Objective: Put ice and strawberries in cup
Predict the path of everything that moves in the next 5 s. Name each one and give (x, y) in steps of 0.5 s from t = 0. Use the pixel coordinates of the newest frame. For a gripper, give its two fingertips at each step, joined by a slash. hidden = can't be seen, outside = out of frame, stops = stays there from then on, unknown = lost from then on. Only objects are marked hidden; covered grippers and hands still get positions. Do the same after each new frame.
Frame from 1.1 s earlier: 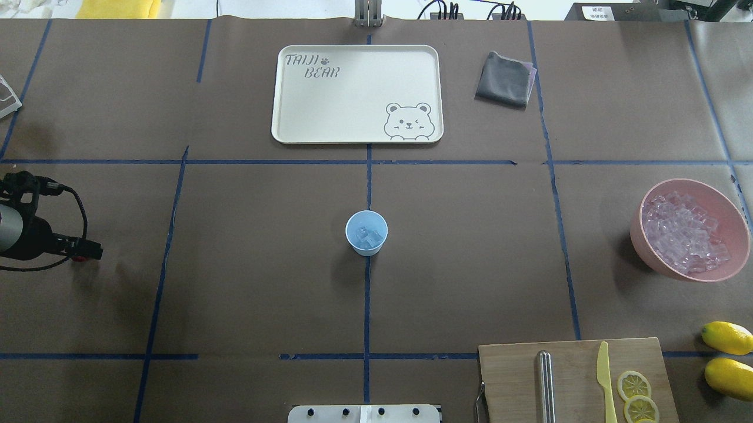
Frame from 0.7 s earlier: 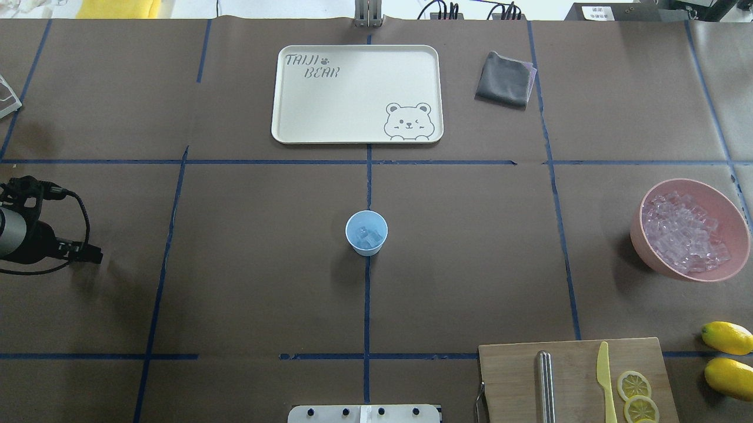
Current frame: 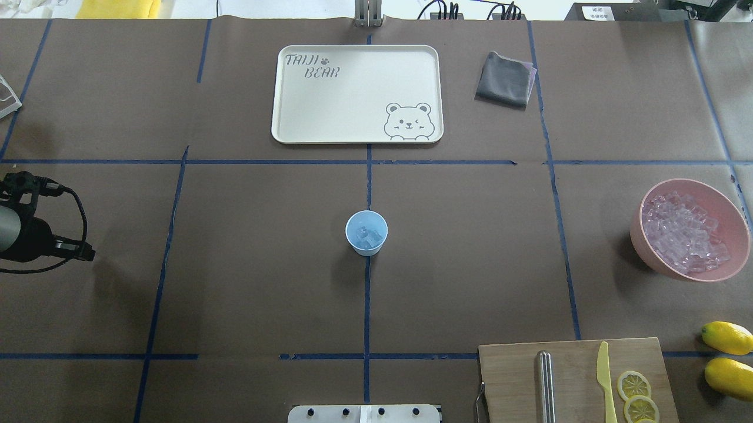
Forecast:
red strawberry: hidden hidden hidden hidden hidden (346, 209) (368, 213) (370, 219) (367, 229) stops
robot's left gripper: (82, 254)/(96, 256) (77, 245)/(92, 247) (62, 236)/(79, 239) (152, 228)/(172, 231) (272, 228)/(290, 229) (349, 210)/(365, 208) (363, 219)/(379, 218) (364, 221)/(380, 220) (349, 221)/(396, 217) (288, 219)/(337, 223) (154, 169)/(206, 182)

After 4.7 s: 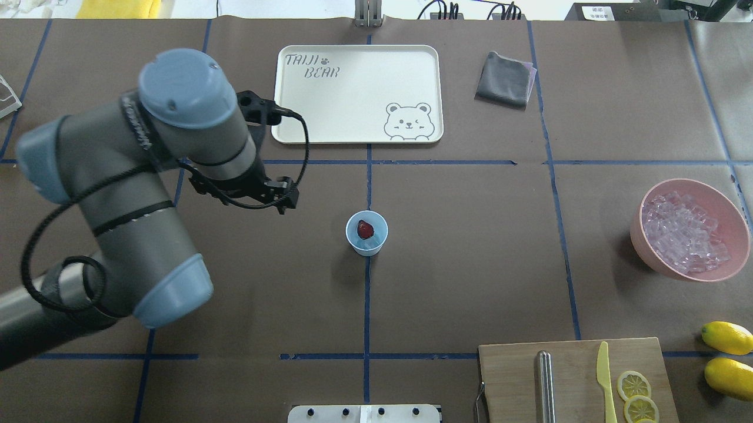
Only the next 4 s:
robot's left gripper: (234, 202)/(284, 211) (92, 144)/(145, 158) outside/(5, 141) outside outside outside outside stops

